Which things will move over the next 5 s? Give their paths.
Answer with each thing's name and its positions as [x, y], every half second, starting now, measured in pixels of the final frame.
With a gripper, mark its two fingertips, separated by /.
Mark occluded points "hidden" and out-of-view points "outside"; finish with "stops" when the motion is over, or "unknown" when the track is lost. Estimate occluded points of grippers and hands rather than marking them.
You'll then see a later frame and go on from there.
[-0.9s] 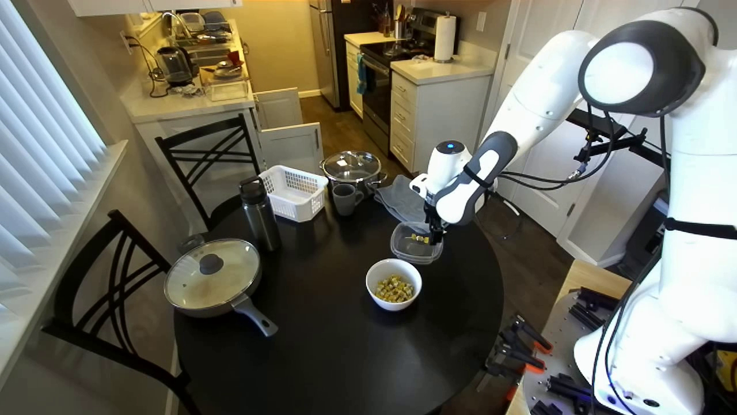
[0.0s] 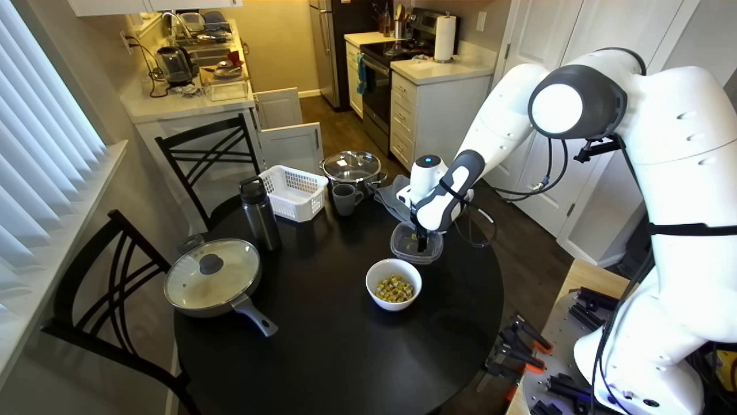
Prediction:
yellow pasta pieces: [420, 239] [420, 239] [420, 239] [420, 240] [419, 242] [418, 241] [415, 237] [404, 237] [395, 254] [392, 273] [393, 285]
gripper: [419, 232]/[421, 250] [418, 235]/[419, 250] [420, 233]/[421, 249] [418, 238]/[418, 245] [416, 242]/[417, 247] [416, 245]/[416, 245] [411, 235]/[411, 236] [398, 240]/[398, 241] [388, 256]/[388, 257] [384, 261]/[385, 267] [391, 251]/[393, 265]

